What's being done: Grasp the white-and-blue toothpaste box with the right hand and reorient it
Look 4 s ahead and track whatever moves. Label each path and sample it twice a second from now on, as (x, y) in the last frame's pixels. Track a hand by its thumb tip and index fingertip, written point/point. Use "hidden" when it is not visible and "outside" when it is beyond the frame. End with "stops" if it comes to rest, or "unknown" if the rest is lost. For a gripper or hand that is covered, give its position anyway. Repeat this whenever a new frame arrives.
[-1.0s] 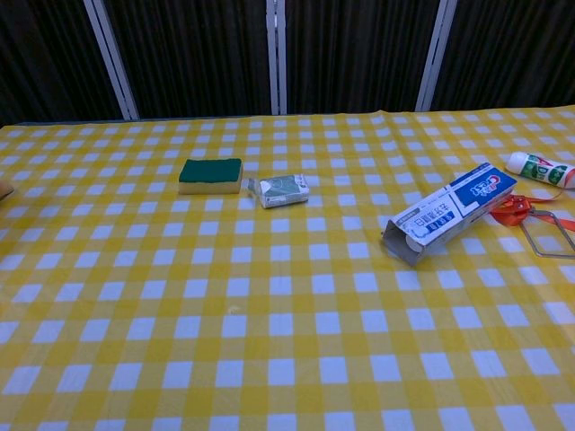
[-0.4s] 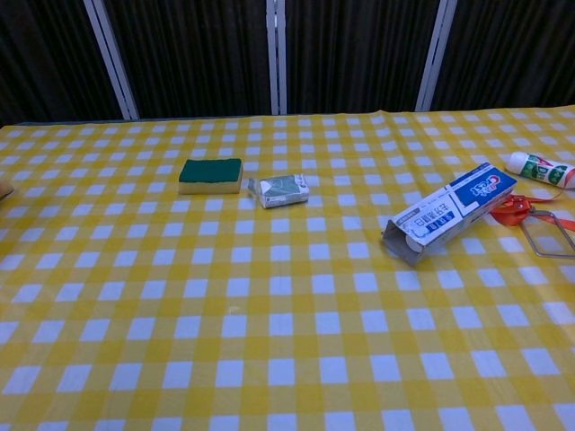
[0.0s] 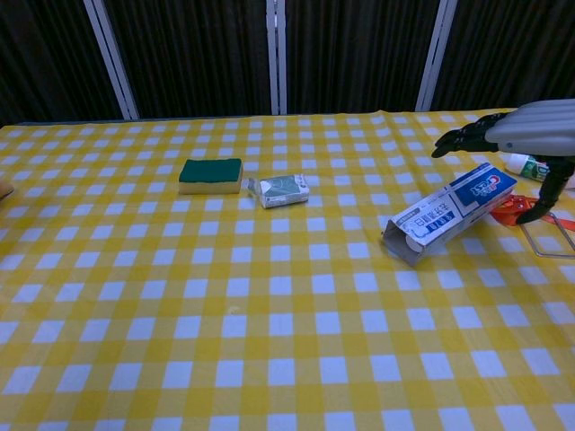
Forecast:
white-and-blue toothpaste box: (449, 213) (449, 213) (449, 201) (458, 128) (443, 66) (421, 28) (428, 5) (445, 27) (422, 130)
white-and-blue toothpaste tube: (455, 212) (455, 212) hidden hidden hidden (390, 104) (371, 154) (329, 238) (317, 255)
right five-fingered robot hand: (518, 221)/(433, 155) (493, 227)/(414, 183) (468, 208)/(430, 168) (491, 117)/(441, 85) (501, 57)/(443, 32) outside outside (503, 12)/(458, 0) (464, 124)/(413, 87)

